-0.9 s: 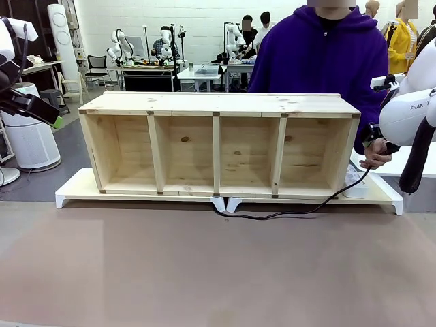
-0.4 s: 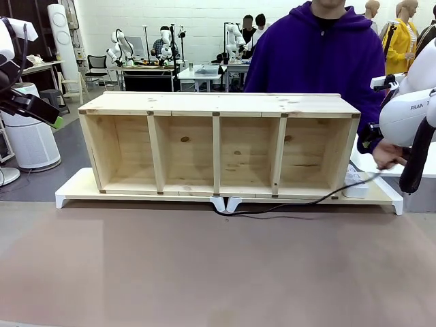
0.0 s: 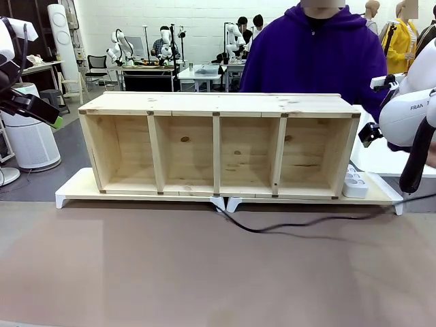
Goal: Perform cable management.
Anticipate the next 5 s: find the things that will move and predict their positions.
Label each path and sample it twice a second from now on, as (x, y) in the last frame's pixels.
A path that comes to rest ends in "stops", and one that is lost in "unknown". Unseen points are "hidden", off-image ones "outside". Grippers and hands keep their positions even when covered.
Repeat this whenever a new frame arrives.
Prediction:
black power cable: (327, 219) (334, 238) (332, 245) (330, 251) stops

